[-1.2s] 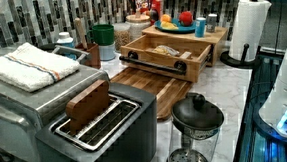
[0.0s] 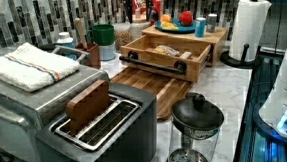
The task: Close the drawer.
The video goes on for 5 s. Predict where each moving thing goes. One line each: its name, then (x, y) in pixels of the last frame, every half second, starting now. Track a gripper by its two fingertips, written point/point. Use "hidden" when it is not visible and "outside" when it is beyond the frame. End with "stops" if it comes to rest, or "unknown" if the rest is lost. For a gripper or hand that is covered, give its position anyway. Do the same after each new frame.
wooden drawer with black handle: (166, 57) (166, 57) (166, 57) (166, 57) (166, 57) (166, 57) (170, 54) (174, 51) (179, 47) (182, 44) (183, 43)
black robot gripper: (131, 23)/(148, 21) (138, 40)/(154, 37) (142, 55)/(149, 52) (140, 63)/(141, 62) (138, 72)/(139, 71) (148, 79)/(149, 78) (156, 76)/(157, 74) (161, 69)/(163, 68) (167, 63)/(169, 62) (171, 59)/(172, 58) (171, 59)/(172, 58)

